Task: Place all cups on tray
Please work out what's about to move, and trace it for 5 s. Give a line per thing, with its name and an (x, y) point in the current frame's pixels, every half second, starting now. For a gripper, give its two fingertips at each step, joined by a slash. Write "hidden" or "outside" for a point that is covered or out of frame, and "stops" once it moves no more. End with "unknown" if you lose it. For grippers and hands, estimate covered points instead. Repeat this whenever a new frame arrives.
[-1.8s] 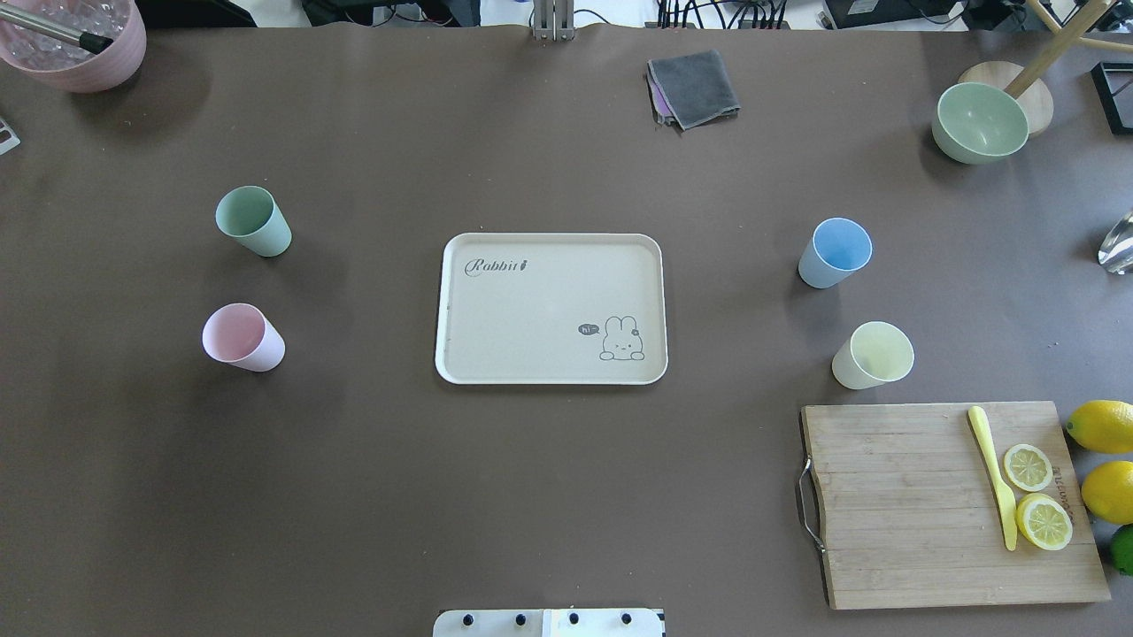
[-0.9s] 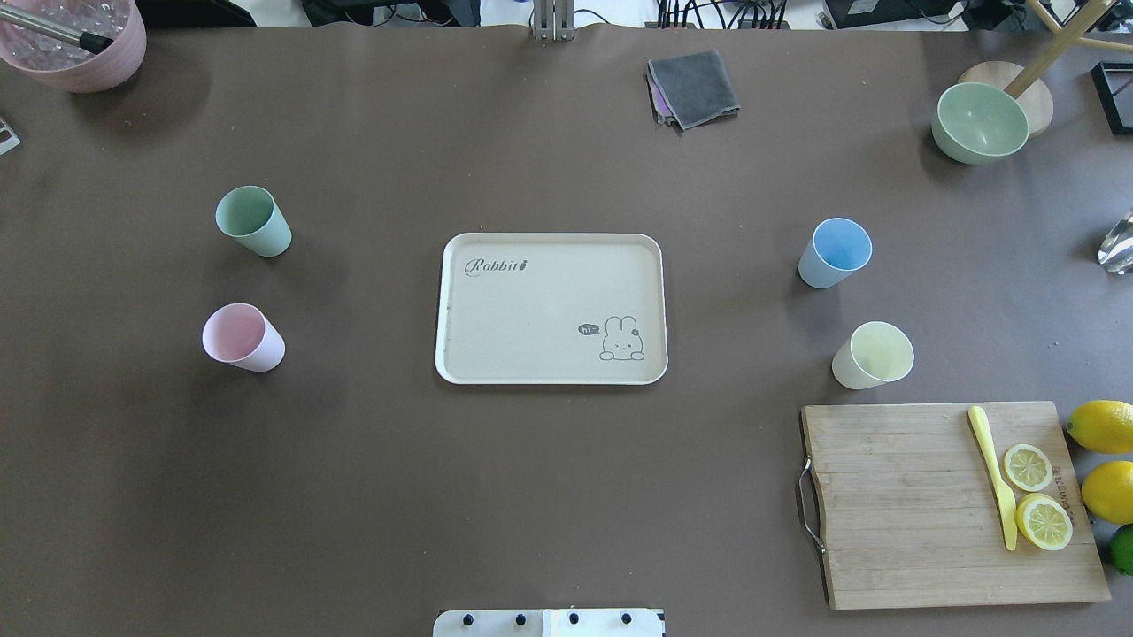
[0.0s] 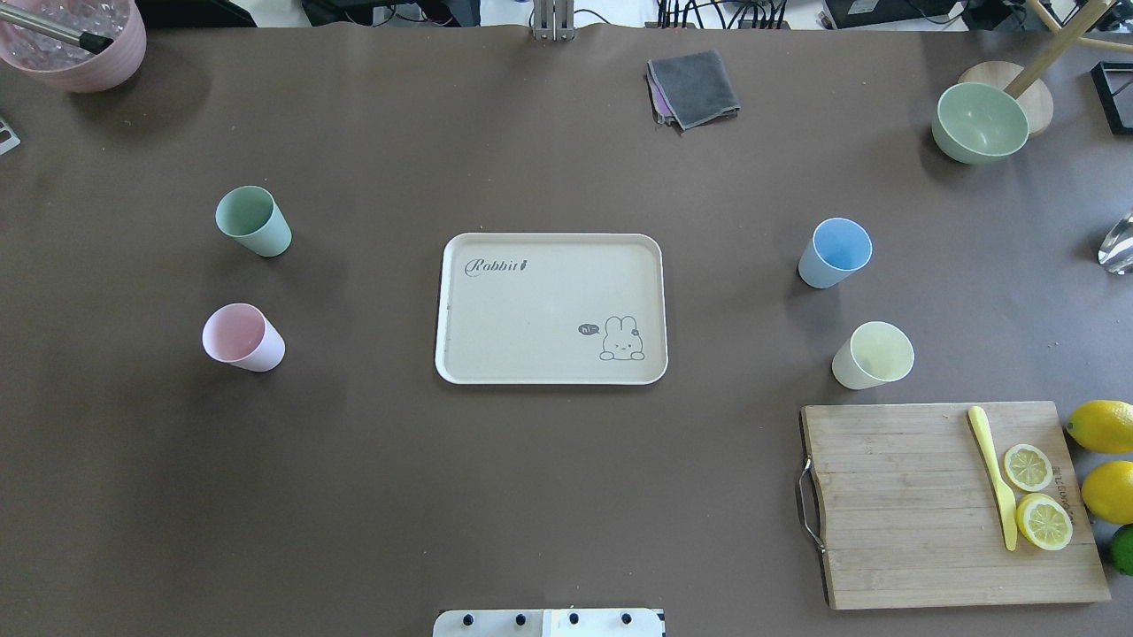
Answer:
pale yellow cup: (873, 356) (873, 356) (873, 356) (873, 356) (873, 356) (873, 356) (873, 356) (873, 356) (873, 356) (872, 356) (848, 342)
robot's left gripper: outside outside outside outside outside/(0, 154) outside/(9, 158) outside/(6, 159) outside/(8, 161) outside/(60, 190) (62, 229)/(124, 234) (128, 270)/(189, 273)
robot's right gripper: outside outside outside (1129, 184)/outside (1045, 203)/(1113, 203) (948, 236)/(1014, 238) (912, 310)/(979, 312) (889, 346)/(954, 345) (877, 347)/(938, 347) (877, 347)/(900, 347) (870, 342)/(872, 342)

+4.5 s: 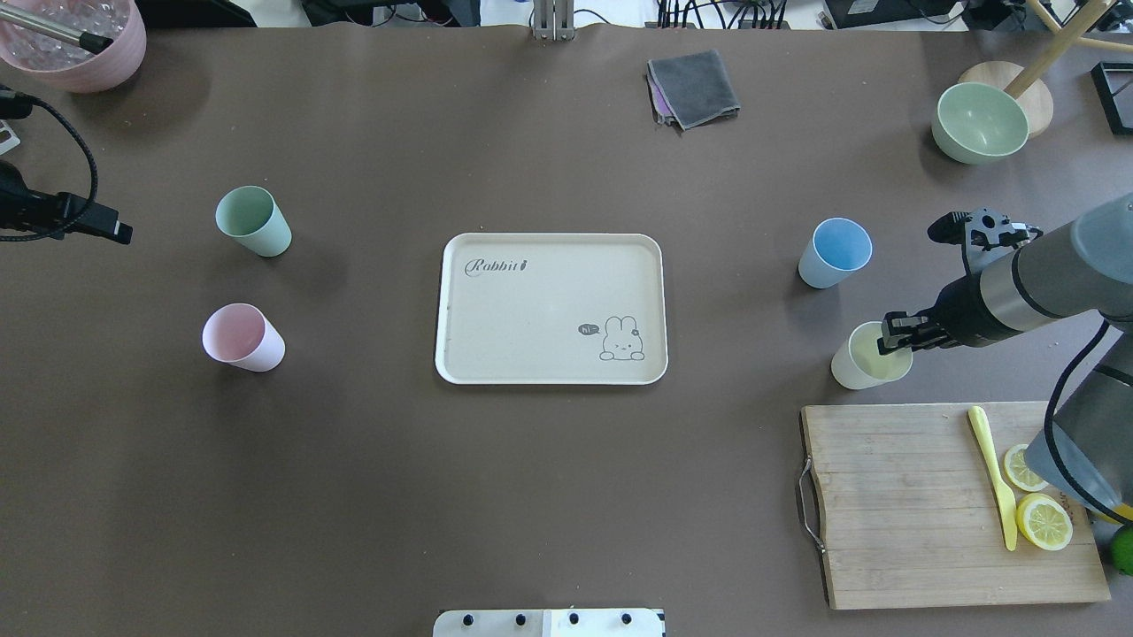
pale yellow cup: (871, 356) (848, 339) (851, 311) (788, 308) (726, 305) (664, 305) (620, 310) (612, 313) stops
pink cup: (243, 336) (243, 336) (243, 336) (275, 319) (307, 302) (347, 284) (414, 287) (465, 325) (490, 348) (483, 332) (477, 320)
robot's left gripper: (66, 232)/(128, 237) (135, 275)/(196, 277) (178, 312)/(238, 315) (219, 340)/(245, 343) (246, 333)/(248, 333) (327, 287)/(329, 287) (391, 291)/(394, 291) (440, 324)/(442, 323) (468, 358)/(470, 358) (456, 335)/(458, 335) (449, 320)/(462, 318)
robot's right gripper: (876, 347)/(897, 347) (869, 341)/(871, 342) (875, 313)/(877, 313) (843, 267)/(845, 267) (770, 272)/(772, 272) (691, 309)/(693, 310) (645, 307)/(648, 307) (638, 302)/(643, 303) (656, 211)/(714, 225) (781, 160)/(847, 173) (864, 161)/(930, 166)

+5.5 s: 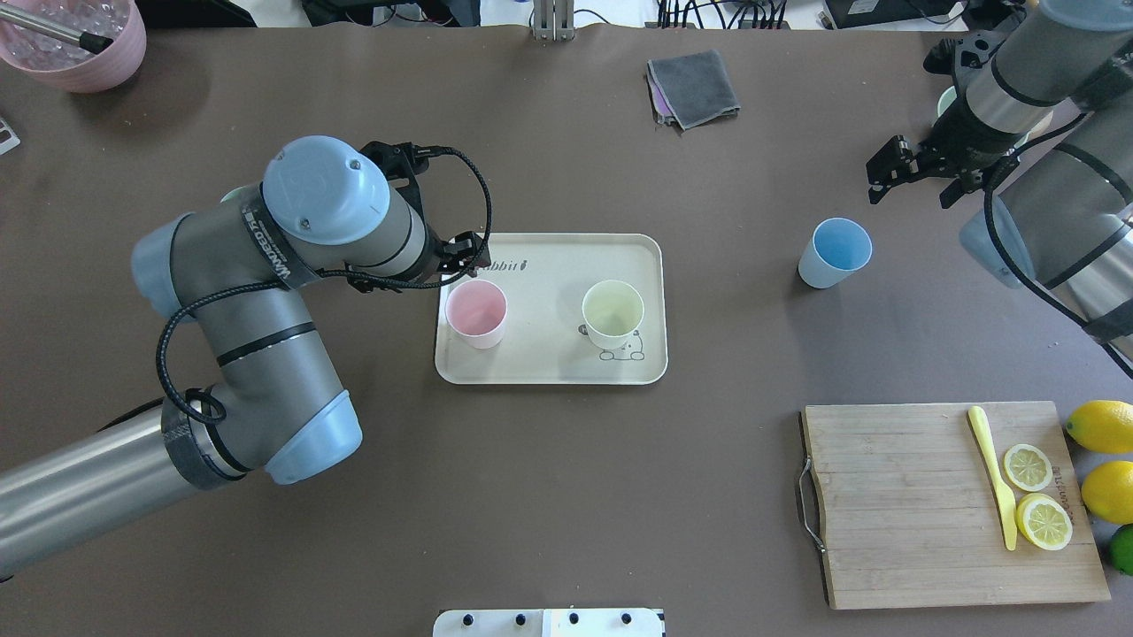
blue cup: (836, 251) (836, 251) (836, 251) (836, 227) (792, 192) (745, 189) (706, 195) (678, 194) (651, 199) (617, 236) (610, 248)
green cup: (253, 221) (253, 221) (253, 221) (253, 221) (253, 221) (253, 221) (253, 221) (257, 214) (277, 173) (297, 151) (322, 152)
robot's left gripper: (408, 283)/(468, 271) (372, 242)/(443, 229) (341, 210)/(413, 198) (251, 146)/(327, 141) (171, 143)/(244, 151) (171, 175)/(233, 182) (189, 203)/(247, 208) (231, 216)/(252, 217) (256, 173)/(257, 173) (274, 146)/(276, 146) (293, 145)/(295, 145)
robot's right gripper: (872, 199)/(938, 203) (841, 236)/(905, 238) (838, 254)/(871, 253) (854, 229)/(856, 229) (818, 193)/(820, 193) (754, 194)/(757, 195) (731, 201)/(733, 202) (704, 195)/(707, 196) (678, 193)/(680, 194) (635, 250)/(637, 250) (627, 263)/(629, 263)

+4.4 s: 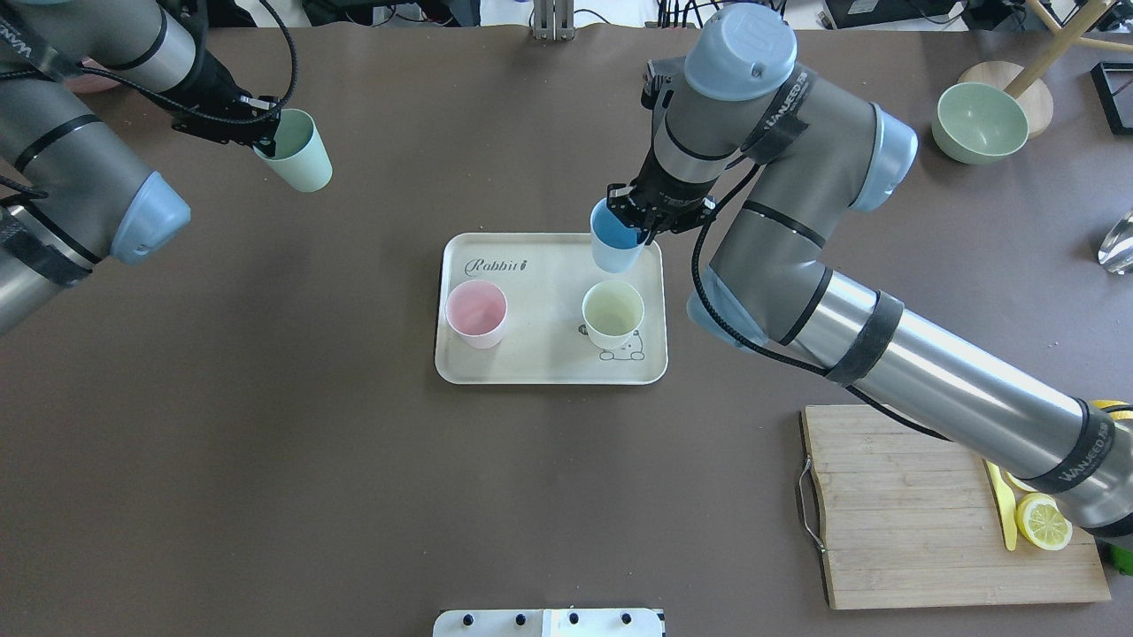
green cup: (292, 150) (317, 151) (351, 158) (420, 202) (461, 228) (491, 248) stops
robot's left gripper: (270, 150)/(272, 150) (289, 142)/(291, 142) (328, 161)/(330, 161) (396, 203)/(398, 203) (457, 256)/(459, 255) (467, 247)/(469, 246) (457, 245)/(469, 243) (374, 171)/(442, 162) (201, 109)/(272, 109) (37, 116)/(113, 114) outside
robot's right gripper: (641, 239)/(644, 239) (627, 263)/(629, 263) (636, 251)/(638, 252) (636, 230)/(653, 233) (644, 172)/(706, 185) (692, 142)/(757, 157) (746, 146)/(811, 158) (841, 114)/(908, 124) (950, 110)/(1019, 124) (1050, 144)/(1121, 146) outside

